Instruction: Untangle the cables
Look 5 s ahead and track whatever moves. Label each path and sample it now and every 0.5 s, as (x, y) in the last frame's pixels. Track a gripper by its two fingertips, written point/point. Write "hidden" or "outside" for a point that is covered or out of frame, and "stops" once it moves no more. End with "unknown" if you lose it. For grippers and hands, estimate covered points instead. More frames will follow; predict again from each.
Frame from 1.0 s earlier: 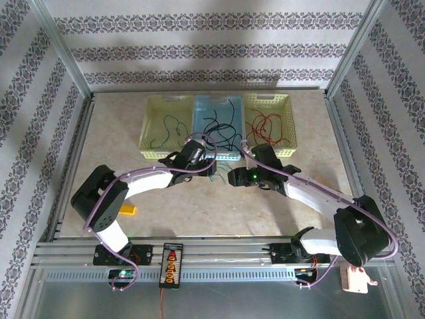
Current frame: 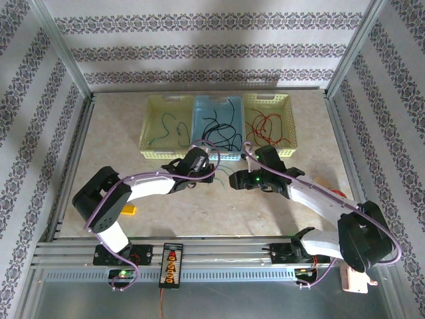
green cable: (220, 171) (221, 169) (221, 159) (201, 147) (165, 126) (167, 130) (167, 129) (167, 128) (169, 126) stops
robot's left gripper: (212, 171)/(212, 171) (218, 167)/(219, 167) (212, 156)/(212, 156) (188, 138)/(188, 138) (147, 119)/(147, 119) (148, 117)/(163, 106) (98, 154)/(122, 141) (96, 178)/(120, 168) (115, 153)/(138, 149) (121, 152)/(144, 150) (121, 152)/(144, 150)
robot's right gripper: (230, 181)/(239, 179) (224, 181)/(229, 180) (237, 176)/(237, 176) (242, 169)/(250, 170) (244, 171)/(253, 172) (246, 171)/(255, 172) (270, 153)/(293, 155) (283, 154)/(307, 158) (278, 147)/(301, 148) (279, 144)/(302, 146) (276, 142)/(299, 143)

